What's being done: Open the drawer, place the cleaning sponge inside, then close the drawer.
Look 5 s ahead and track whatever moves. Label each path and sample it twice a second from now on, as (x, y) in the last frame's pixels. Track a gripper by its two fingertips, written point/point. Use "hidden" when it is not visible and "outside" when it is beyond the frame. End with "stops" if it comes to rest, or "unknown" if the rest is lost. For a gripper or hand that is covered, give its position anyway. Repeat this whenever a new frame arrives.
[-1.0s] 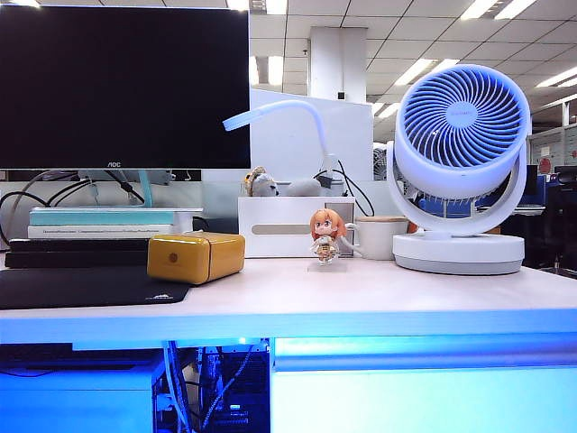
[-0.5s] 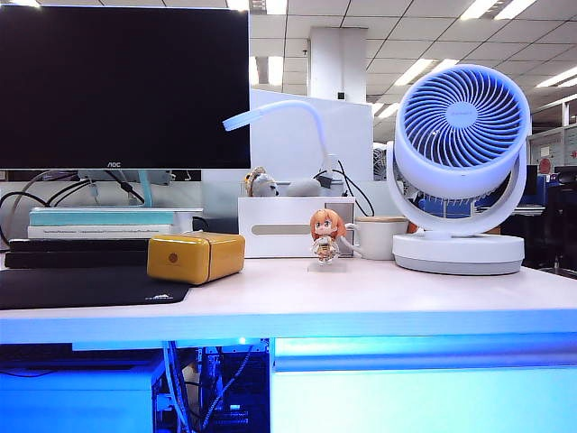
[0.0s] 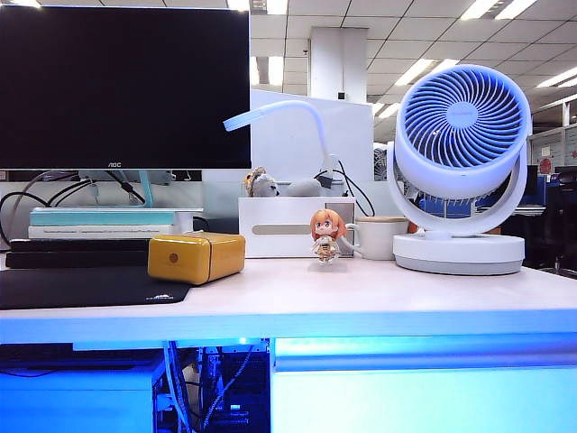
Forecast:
robot's left gripper: outside (39, 43)/(39, 43) outside outside outside outside outside stops

